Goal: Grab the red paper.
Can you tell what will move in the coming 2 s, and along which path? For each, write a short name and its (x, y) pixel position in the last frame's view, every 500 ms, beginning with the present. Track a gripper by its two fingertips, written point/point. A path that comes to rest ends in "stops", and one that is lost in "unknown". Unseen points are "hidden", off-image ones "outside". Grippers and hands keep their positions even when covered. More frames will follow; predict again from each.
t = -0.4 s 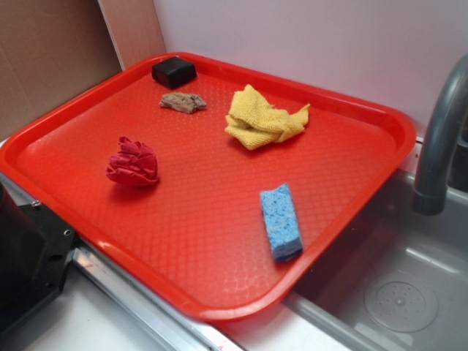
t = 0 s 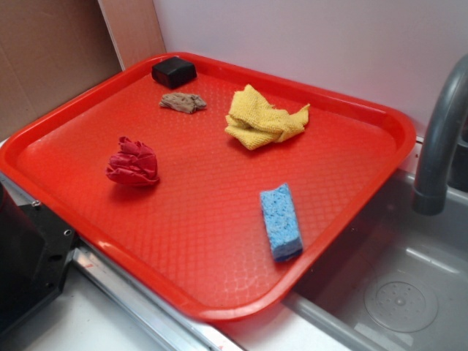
crumpled red paper: (133, 164) (133, 163) (132, 158) (130, 152) (129, 149)
robot's right gripper: outside/(27, 0) (47, 53)/(83, 76) (122, 145)/(149, 169) (141, 174)/(167, 197) (133, 99)/(163, 113)

